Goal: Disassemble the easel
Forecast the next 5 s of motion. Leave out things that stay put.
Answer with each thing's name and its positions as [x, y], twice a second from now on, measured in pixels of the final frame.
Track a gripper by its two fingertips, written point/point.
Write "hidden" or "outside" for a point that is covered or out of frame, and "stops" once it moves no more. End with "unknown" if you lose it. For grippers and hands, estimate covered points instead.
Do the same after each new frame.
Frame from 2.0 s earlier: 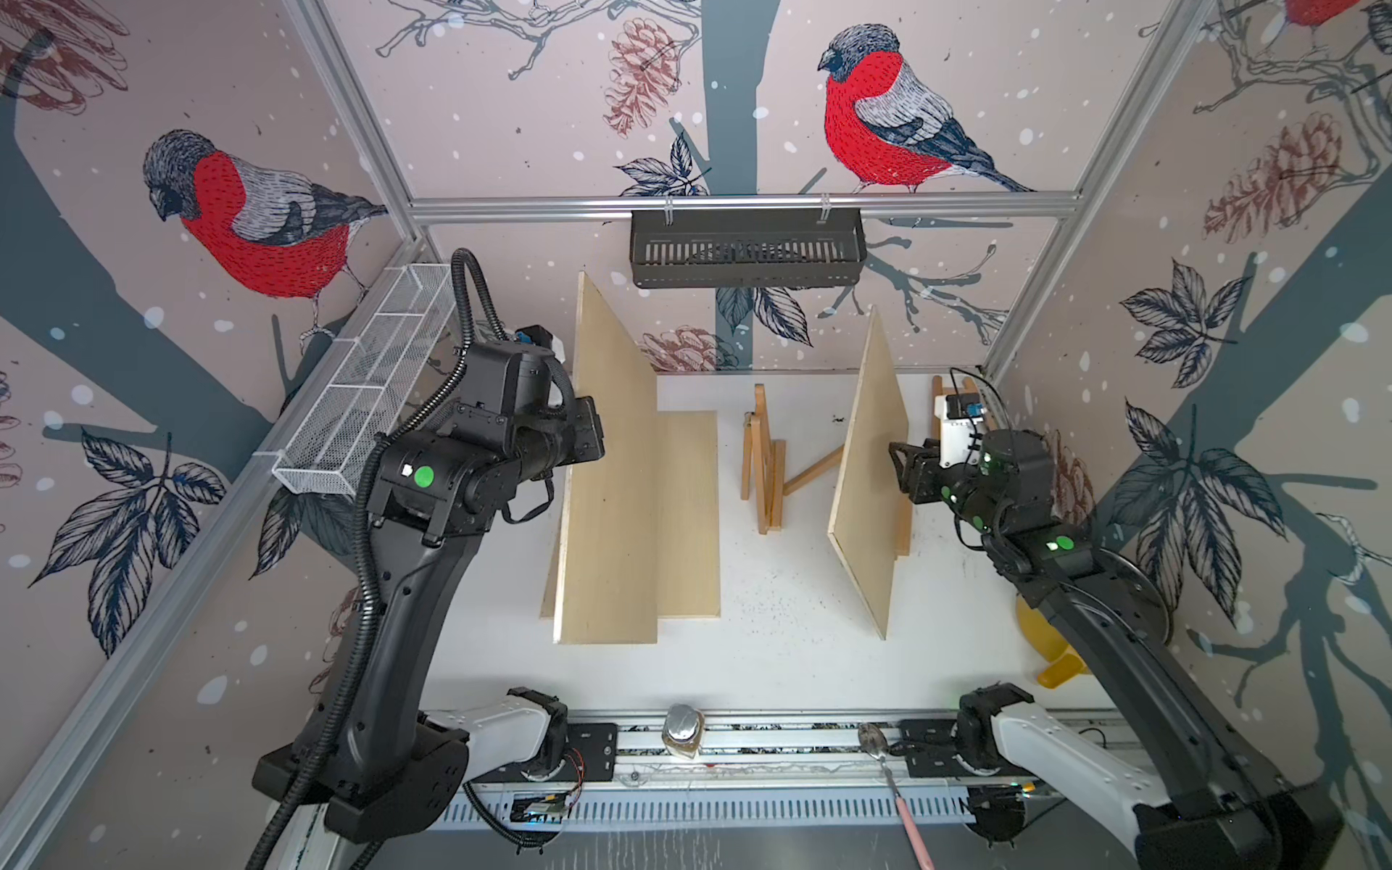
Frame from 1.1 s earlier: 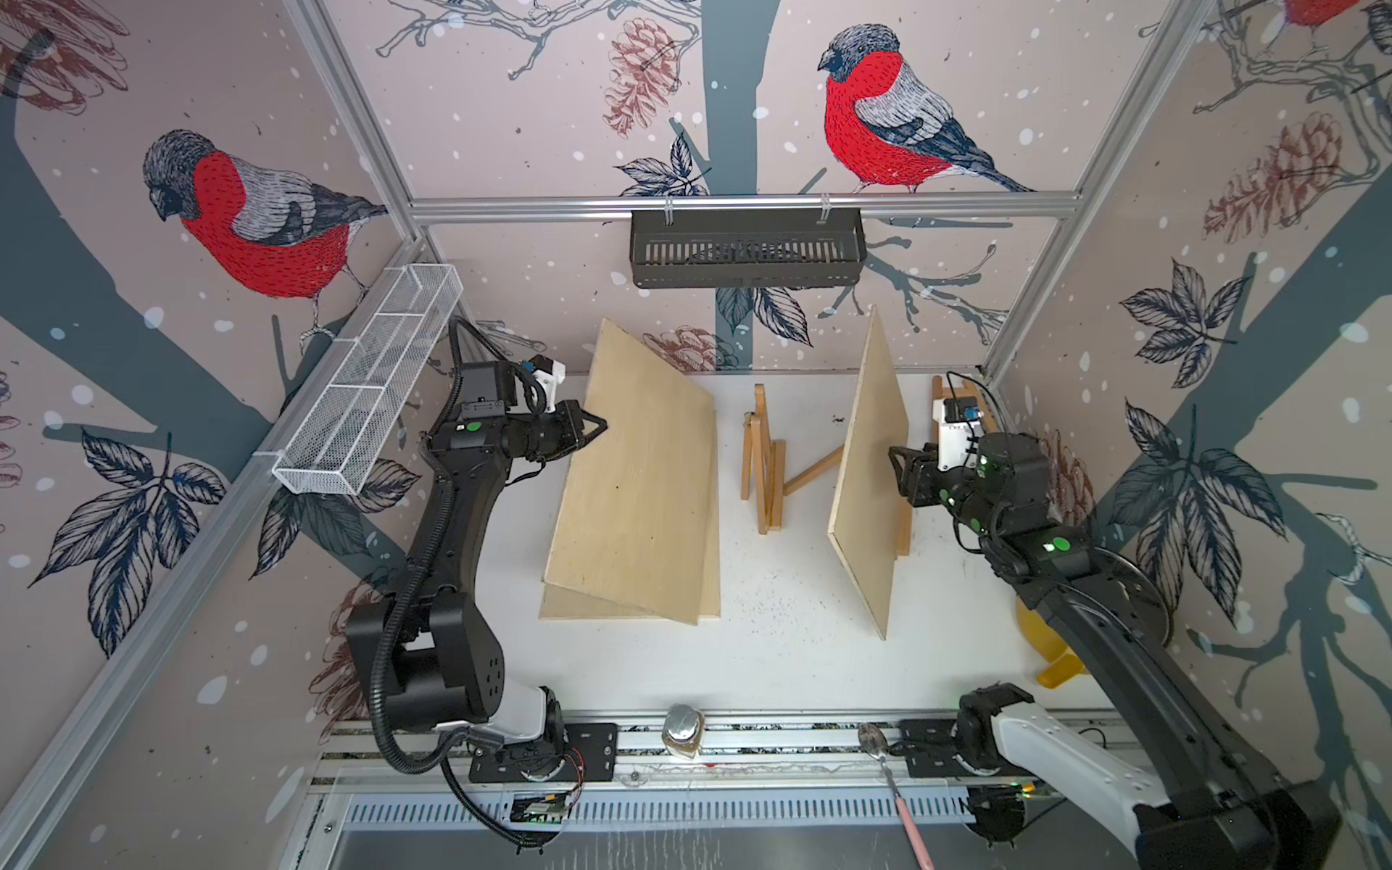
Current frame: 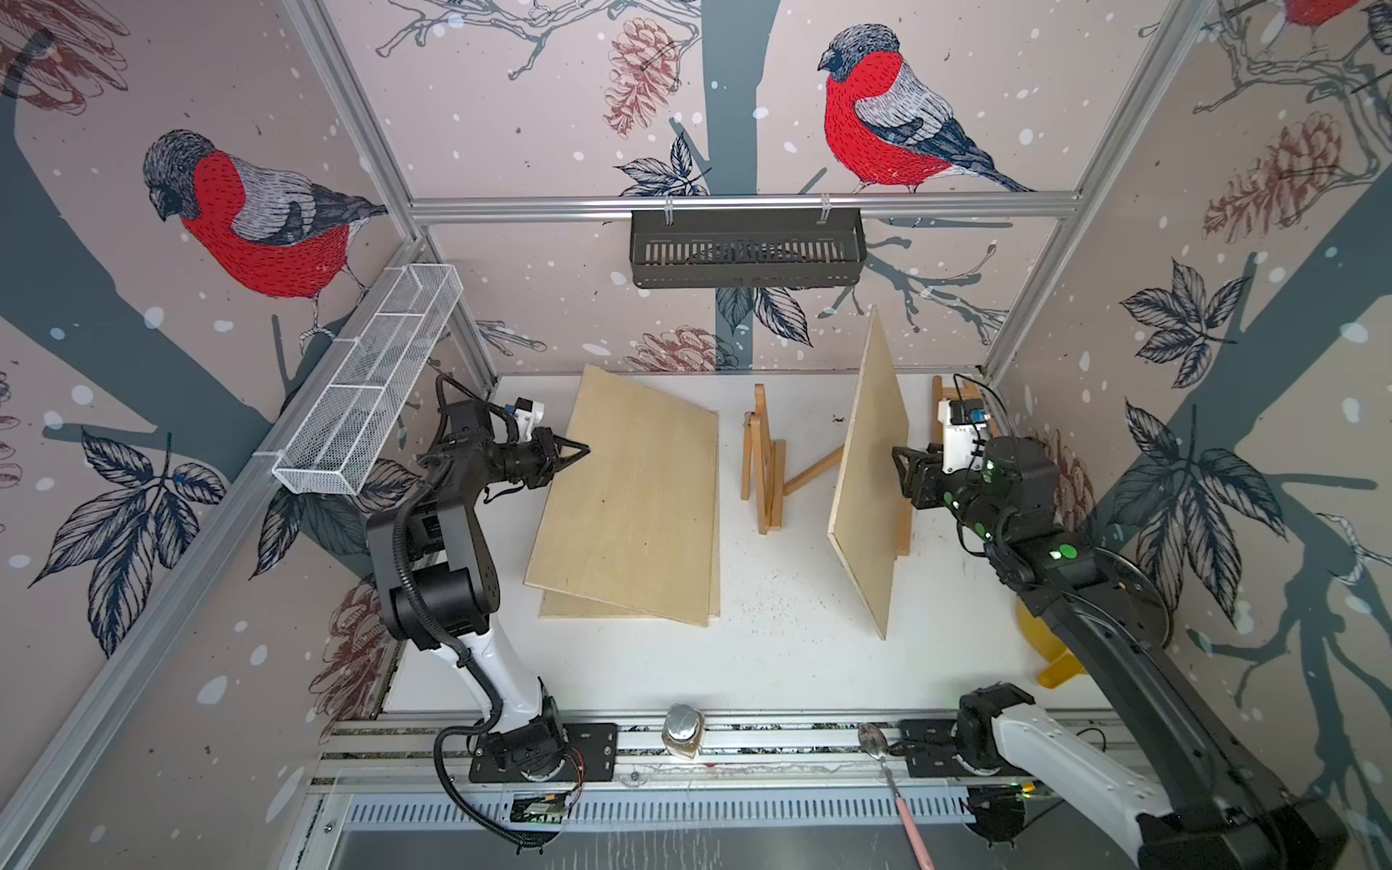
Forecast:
robot's left gripper: [586, 453]/[588, 451] [584, 464]/[586, 461] [583, 475]/[585, 471] [578, 483]/[585, 475] [560, 484]/[573, 470] [537, 448]/[556, 437] [579, 425]/[613, 421] [644, 450]/[675, 450] [606, 462]/[635, 457] [552, 459]/[577, 451] [532, 502]/[556, 495]
robot's right gripper: [895, 450]/[927, 447] [894, 452]/[927, 449] [894, 454]/[926, 451] [894, 454]/[926, 451] [892, 455]/[925, 451] [892, 454]/[925, 452] [910, 448]/[946, 446] [942, 422]/[971, 420] [792, 494]/[807, 478] [696, 607]/[699, 601] [709, 595]/[711, 593]

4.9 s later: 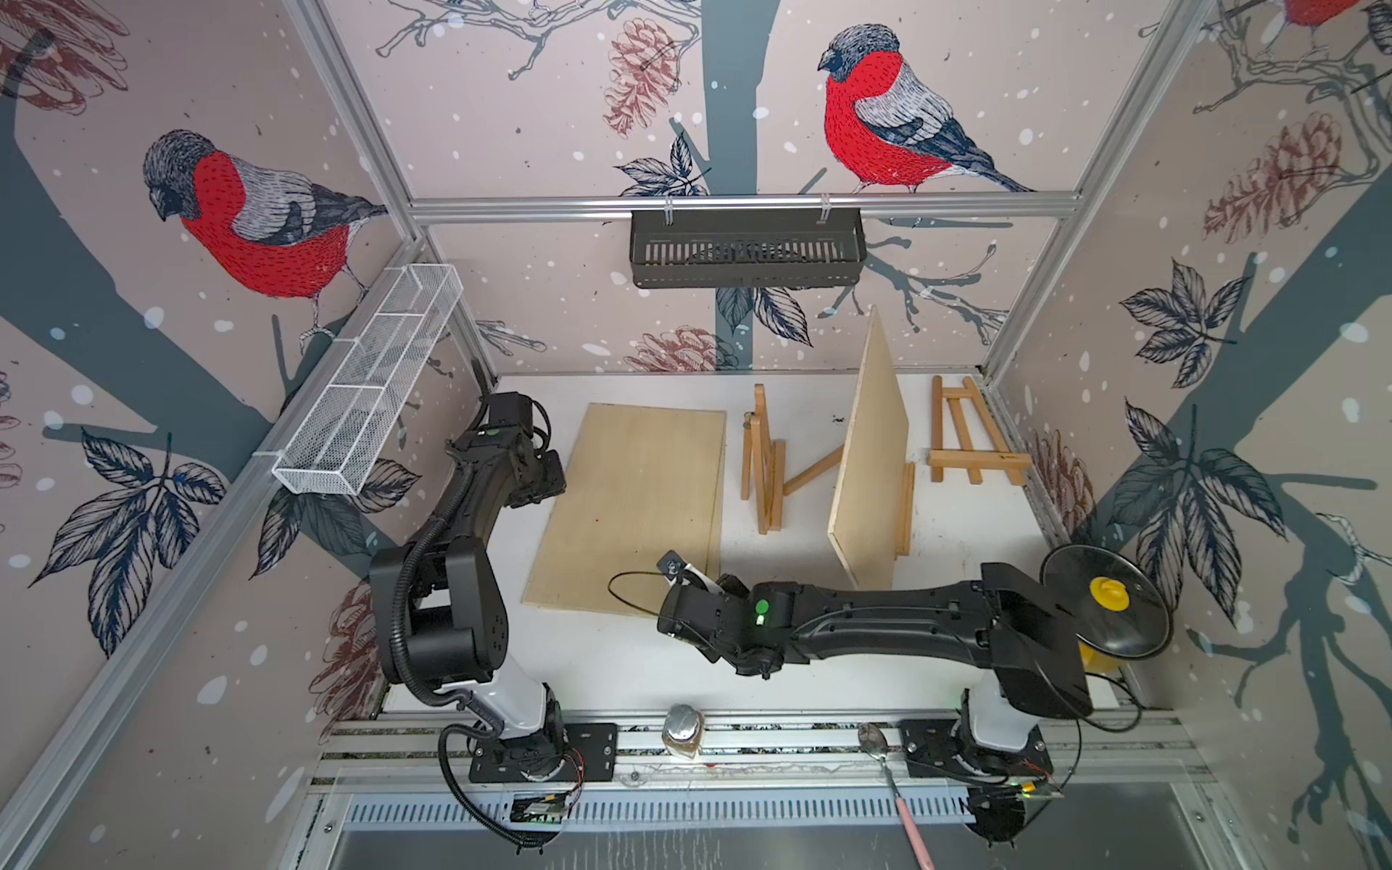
robot's left gripper: [534, 494]/[558, 486] [526, 525]/[548, 518] [528, 545]/[538, 543] [529, 547]/[539, 544] [532, 550]/[543, 547] [538, 552]/[549, 549] [540, 554]/[552, 551] [539, 554]/[554, 551] [524, 552]/[555, 544] [508, 492]/[542, 480] [516, 507]/[549, 497]
robot's right gripper: [705, 602]/[706, 600] [714, 591]/[715, 590] [721, 591]/[722, 590] [721, 595]/[722, 594] [720, 590]/[721, 589] [721, 588]/[722, 587] [722, 585]/[723, 584] [721, 586]/[722, 585] [721, 575]/[738, 564] [712, 533]/[724, 524] [726, 576]/[732, 572]

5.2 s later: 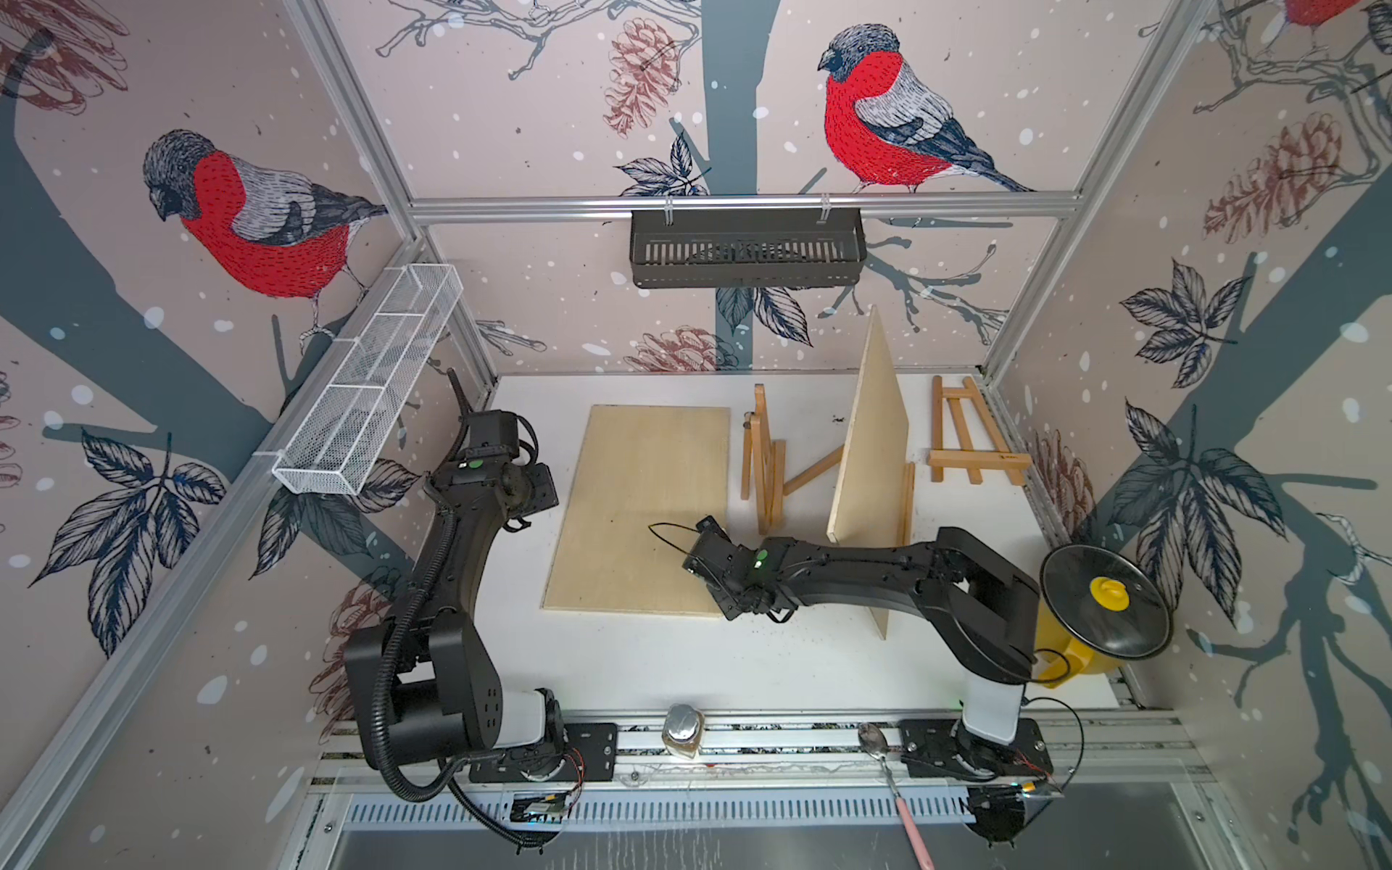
small wooden easel: [763, 461] [763, 461] [763, 461] [763, 461] [763, 461] [763, 461] [763, 461] [768, 459] [742, 441] [718, 463] [713, 504]
robot's left gripper: [516, 505]/[548, 494] [518, 512]/[549, 501] [519, 513]/[550, 501] [561, 478]/[588, 470] [683, 449]/[712, 452] [727, 458]/[760, 463] [742, 455]/[767, 458] [751, 449]/[760, 450] [729, 431]/[737, 433] [703, 435]/[717, 443] [676, 459]/[709, 476]
robot's right gripper: [733, 583]/[738, 579] [727, 584]/[731, 581] [723, 582]/[729, 579] [708, 571]/[723, 559] [810, 471]/[833, 452] [862, 450]/[893, 437] [875, 443]/[906, 432] [881, 440]/[912, 431] [859, 439]/[887, 427] [786, 462]/[808, 438] [766, 470]/[789, 446]

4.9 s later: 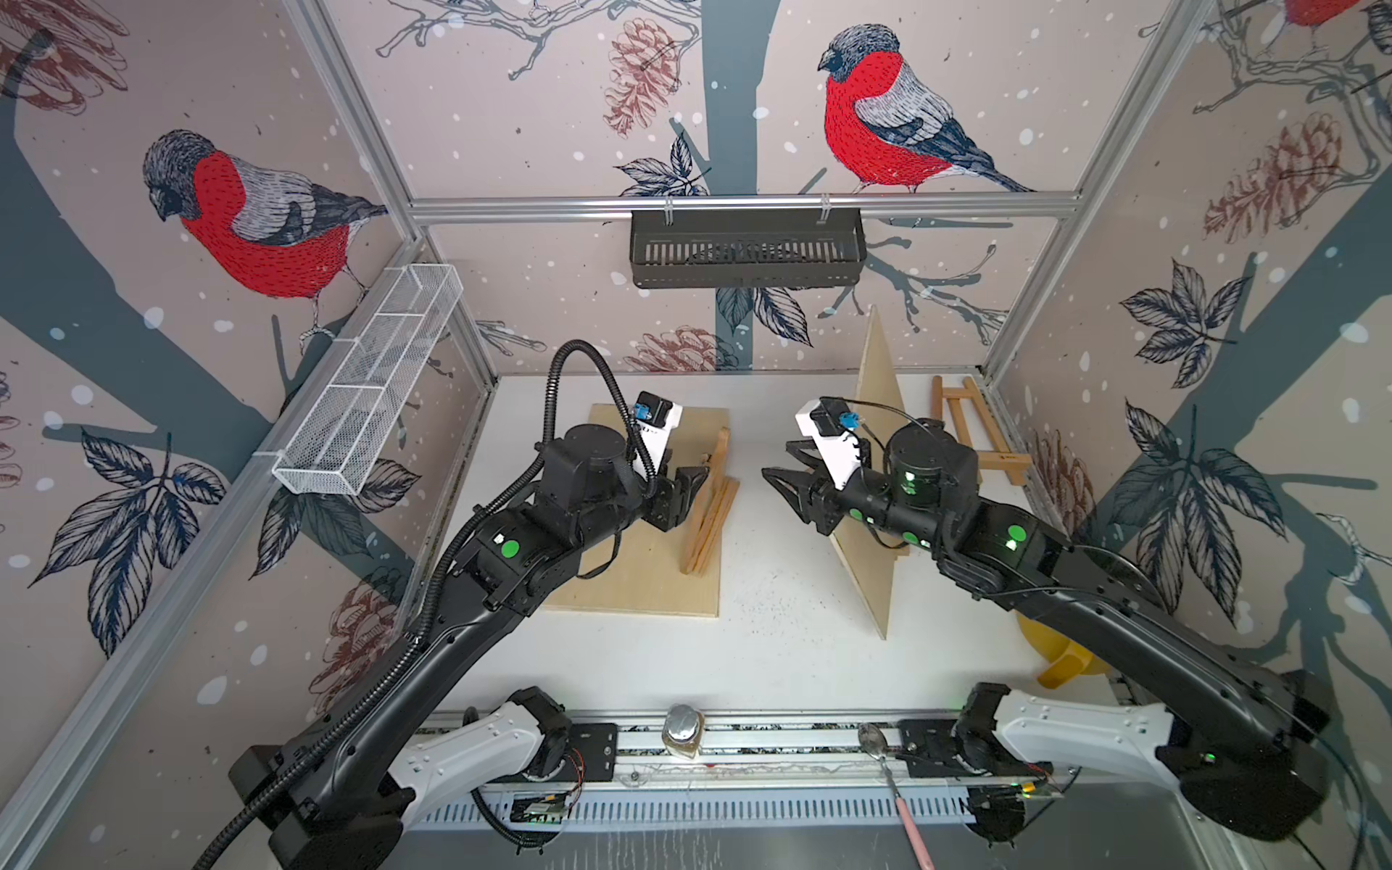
light plywood board: [872, 476] [872, 476] [872, 476] [872, 476] [872, 476] [872, 476] [872, 476] [874, 476] [859, 472] [829, 476] [835, 478]
small wooden easel: [700, 496] [792, 559] stops
small wooden easel: [863, 481] [863, 481] [863, 481] [863, 481] [863, 481] [863, 481] [863, 481] [862, 477] [844, 470] [820, 476] [824, 476]
robot's left gripper: [674, 453]/[707, 470] [675, 500]/[708, 514] [701, 522]/[731, 536] [714, 500]/[744, 513] [727, 414]/[762, 423] [707, 395]/[745, 400] [709, 392]/[747, 395] [709, 388]/[747, 393] [718, 374]/[756, 380] [737, 374]/[774, 377] [760, 385]/[789, 385]
robot's right gripper: [765, 471]/[787, 447] [769, 467]/[794, 446] [790, 466]/[815, 445] [845, 447]/[875, 430] [960, 425]/[999, 430] [945, 491]/[965, 503] [911, 505]/[928, 515] [901, 499]/[909, 504] [876, 484]/[882, 486] [853, 489]/[859, 491] [906, 468]/[925, 476]

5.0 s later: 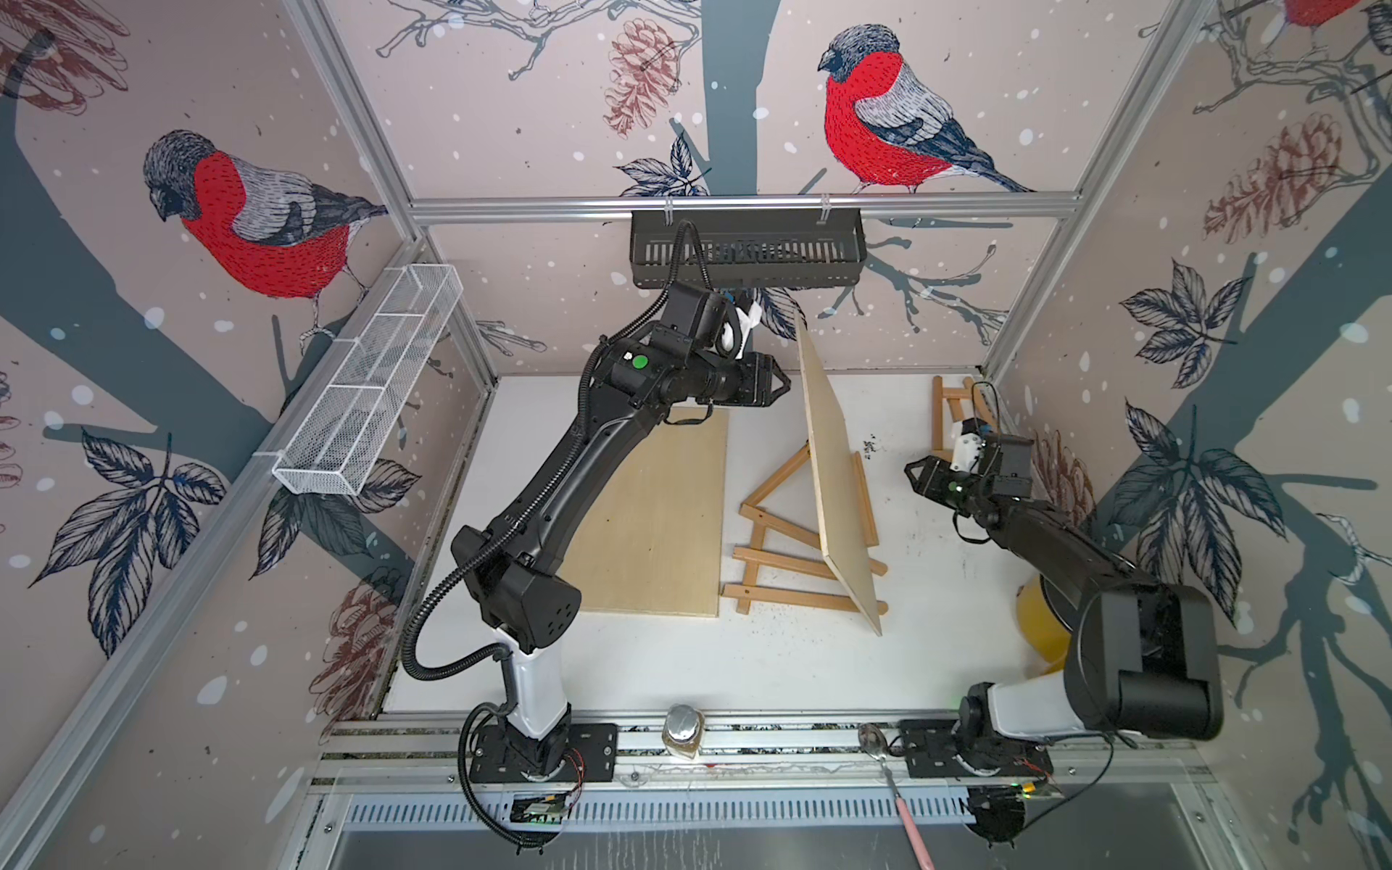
light plywood board: [835, 478] [835, 478] [836, 478] [829, 478] [811, 477] [790, 472] [729, 446] [655, 444] [637, 442] [625, 478] [622, 485]
small wooden easel: [824, 476] [824, 476] [824, 476] [822, 476] [817, 476] [816, 474] [811, 470] [783, 452] stops
robot's left gripper: [760, 385]/[789, 385] [783, 406]/[812, 407] [804, 410]/[825, 410] [806, 410]/[822, 410] [796, 406]/[802, 406] [786, 406]/[792, 406] [694, 375]/[699, 374] [604, 385]/[608, 383] [581, 369]/[585, 367] [576, 407]/[580, 405] [574, 426]/[576, 424]

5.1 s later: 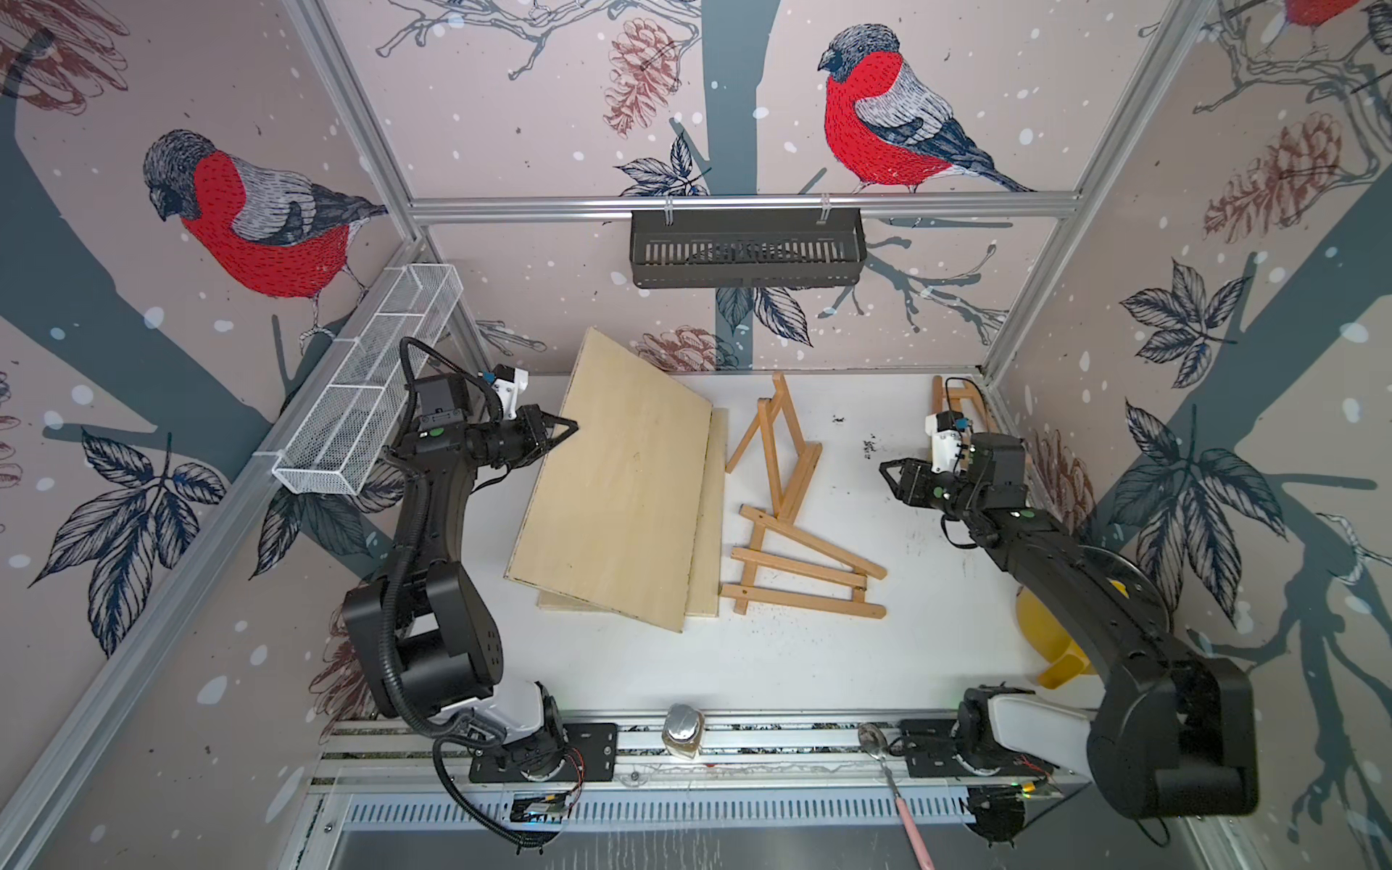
robot's left gripper: [574, 427]/[577, 425] [574, 435]/[577, 433] [573, 431]/[575, 429] [577, 443]/[578, 441] [579, 445]/[580, 443] [580, 450]/[582, 447] [580, 452]/[582, 449] [579, 454]/[582, 451] [581, 457]/[583, 454] [582, 460]/[584, 457] [566, 487]/[576, 476]
robot's right gripper: [881, 467]/[900, 470] [879, 468]/[898, 471] [876, 469]/[896, 471] [869, 473]/[889, 476] [859, 475]/[879, 478] [843, 482]/[862, 483] [802, 501]/[819, 502] [793, 499]/[807, 500] [794, 494]/[801, 494] stops

